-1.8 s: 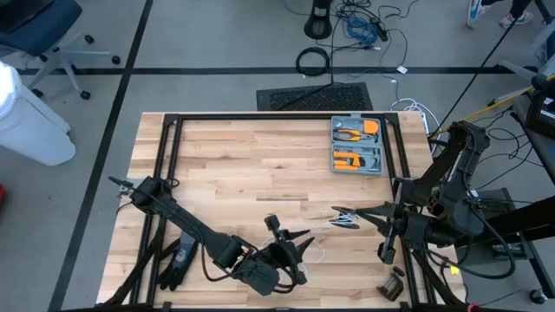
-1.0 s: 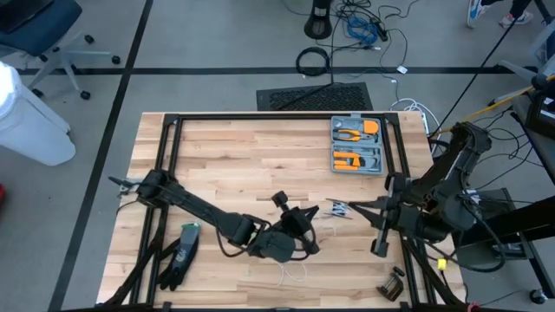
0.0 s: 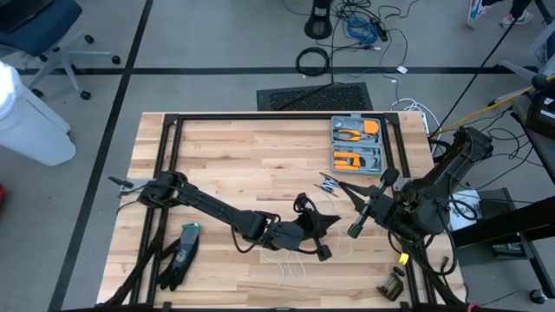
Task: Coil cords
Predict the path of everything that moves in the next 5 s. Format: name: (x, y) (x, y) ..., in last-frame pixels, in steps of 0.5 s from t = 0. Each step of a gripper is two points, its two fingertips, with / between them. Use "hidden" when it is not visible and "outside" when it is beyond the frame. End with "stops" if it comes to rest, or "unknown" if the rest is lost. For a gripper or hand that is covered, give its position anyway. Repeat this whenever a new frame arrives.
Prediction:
black cord spool: (328, 185) (326, 180) (322, 183) (319, 188) (317, 194) (322, 203) (328, 212) (340, 226) (349, 230) (359, 237) (362, 241)
white cord: (308, 243) (310, 243) (313, 245) (311, 246) (308, 248) (302, 247) (295, 246) (297, 248) (302, 249) (305, 251) (307, 252)
robot's left gripper: (339, 217)/(339, 217) (345, 223)/(345, 223) (346, 232)/(346, 232) (338, 239)/(338, 239) (330, 244)/(330, 244) (308, 219)/(308, 219) (296, 226)/(296, 226) (295, 227)/(296, 228) (311, 261)/(313, 269) (314, 258)/(315, 266) (315, 248)/(316, 255)
robot's right gripper: (340, 182)/(340, 182) (338, 178)/(338, 178) (334, 180)/(334, 180) (332, 182)/(332, 182) (329, 189)/(329, 189) (323, 200)/(323, 200) (338, 207)/(338, 207) (351, 220)/(351, 220) (357, 225)/(357, 225) (371, 231)/(371, 231) (372, 232)/(372, 232)

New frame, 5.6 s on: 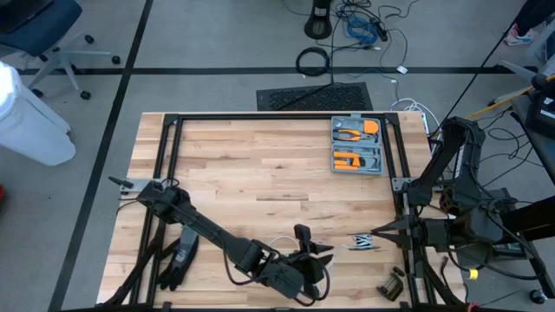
black cord spool: (362, 241) (367, 236) (371, 230) (374, 223) (376, 220) (376, 219) (368, 224) (353, 232) (338, 240) (330, 244) (327, 243)
white cord: (307, 253) (306, 254) (305, 253) (300, 250) (298, 248) (298, 247) (298, 249) (297, 251) stops
robot's left gripper: (333, 246)/(334, 253) (334, 252)/(334, 255) (300, 250)/(300, 250) (265, 262)/(265, 262) (251, 273)/(251, 274) (256, 265)/(257, 276) (272, 236)/(277, 249) (310, 245)/(313, 257) (318, 250)/(321, 262) (320, 246)/(323, 258) (322, 250)/(323, 254)
robot's right gripper: (372, 232)/(372, 232) (372, 231)/(372, 231) (381, 221)/(381, 221) (387, 216)/(387, 216) (387, 214)/(387, 214) (387, 214)/(387, 214) (383, 226)/(383, 226) (371, 237)/(371, 237) (351, 235)/(351, 235) (337, 236)/(337, 236) (335, 236)/(335, 236)

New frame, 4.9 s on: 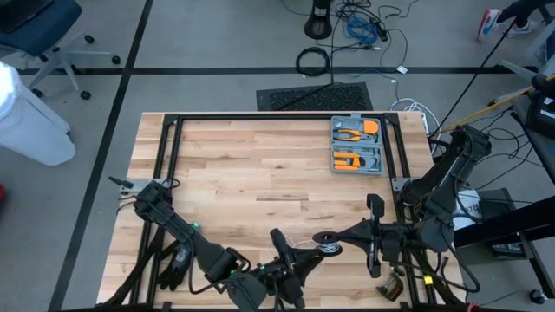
black cord spool: (328, 244) (323, 239) (310, 242) (296, 257) (284, 264) (283, 266) (283, 269) (278, 272) (286, 279) (288, 296) (288, 297)
robot's left gripper: (322, 250)/(323, 256) (321, 246)/(321, 247) (309, 251)/(309, 251) (291, 268)/(291, 268) (280, 275)/(280, 275) (279, 277)/(279, 277) (278, 280)/(278, 280) (270, 287)/(270, 288) (281, 288)/(281, 288) (281, 302)/(281, 302) (279, 304)/(279, 305)
robot's right gripper: (336, 236)/(336, 236) (331, 232)/(331, 232) (331, 226)/(332, 221) (311, 258)/(310, 247) (282, 263)/(282, 250) (277, 267)/(276, 261) (279, 261)/(279, 260) (314, 264)/(314, 264) (315, 286)/(315, 286) (300, 305)/(300, 305) (298, 299)/(298, 299)

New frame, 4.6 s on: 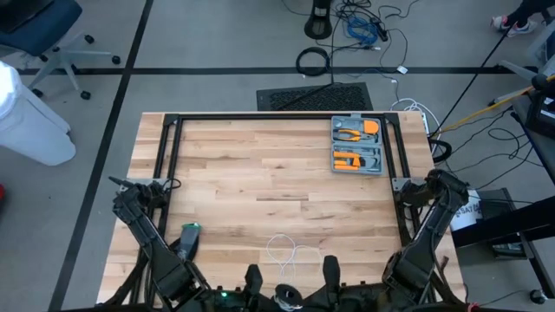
black cord spool: (288, 298) (288, 297) (291, 301) (293, 305) (293, 304) (291, 277) (284, 230) (279, 197) (275, 183) (266, 188) (261, 198)
white cord: (290, 263) (290, 263) (290, 263) (289, 262) (288, 260) (286, 258) (284, 256) (283, 250) stops
robot's left gripper: (280, 306)/(280, 306) (281, 305)/(281, 305) (283, 310)/(283, 310) outside outside (285, 292)/(285, 292) (279, 239)/(279, 239) (278, 199)/(278, 199) (273, 187)/(273, 187) (264, 192)/(264, 192) (253, 207)/(253, 207)
robot's right gripper: (299, 303)/(299, 303) (296, 297)/(296, 297) (286, 293)/(286, 293) (279, 290)/(279, 289) (284, 274)/(282, 270) (317, 259)/(315, 248) (332, 254)/(332, 244) (336, 233)/(337, 224) (324, 223)/(324, 214) (309, 190)/(310, 181) (282, 198)/(281, 189)

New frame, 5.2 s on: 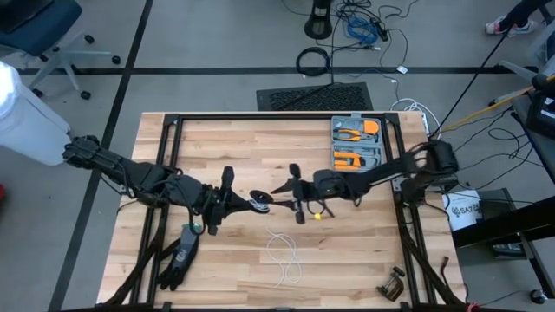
black cord spool: (260, 202) (259, 206) (258, 209) (257, 207) (256, 208) (254, 209) (254, 213) (256, 219) (260, 231) (262, 239) (262, 244)
white cord: (280, 251) (280, 252) (280, 252) (280, 252) (280, 250) (279, 248) (281, 249) (279, 248) (273, 244) (269, 242) (267, 244)
robot's left gripper: (253, 207)/(253, 207) (252, 210)/(252, 211) (251, 214)/(251, 214) (250, 212)/(250, 212) (248, 214)/(248, 214) (248, 214)/(248, 214) (247, 214)/(247, 214) (246, 224)/(246, 224) (248, 236)/(248, 236) (252, 243)/(252, 243) (251, 246)/(251, 246)
robot's right gripper: (271, 201)/(270, 193) (255, 211)/(255, 204) (252, 211)/(252, 205) (264, 218)/(264, 218) (282, 226)/(282, 226) (290, 232)/(290, 232) (289, 238)/(289, 238) (280, 227)/(280, 227) (265, 211)/(265, 211) (258, 205)/(258, 205) (252, 208)/(252, 208)

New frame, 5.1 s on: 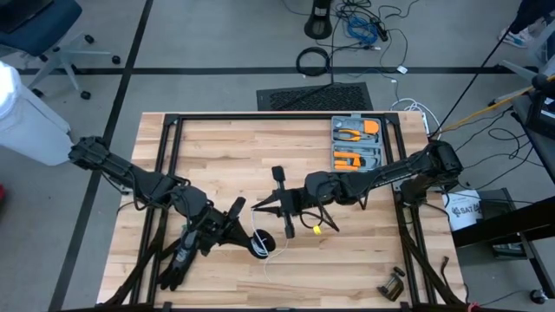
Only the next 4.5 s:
black cord spool: (262, 244) (265, 236) (266, 230) (266, 226) (267, 222) (268, 211) (271, 205) (267, 205) (259, 210) (251, 214)
white cord: (266, 244) (263, 244) (263, 245) (266, 245) (268, 244) (273, 242) (274, 239) (277, 236) (281, 236) (285, 236)
robot's left gripper: (251, 246)/(251, 246) (257, 234)/(257, 234) (256, 235)/(256, 235) (258, 228)/(258, 228) (258, 224)/(258, 224) (261, 215)/(261, 215) (263, 211)/(263, 211) (260, 210)/(260, 211) (245, 212)/(245, 212) (241, 219)/(241, 219)
robot's right gripper: (251, 207)/(251, 207) (250, 211)/(250, 211) (252, 211)/(252, 211) (266, 225)/(266, 225) (273, 226)/(273, 226) (281, 227)/(281, 227) (284, 218)/(284, 218) (294, 206)/(294, 206) (314, 213)/(314, 213) (319, 215)/(319, 215)

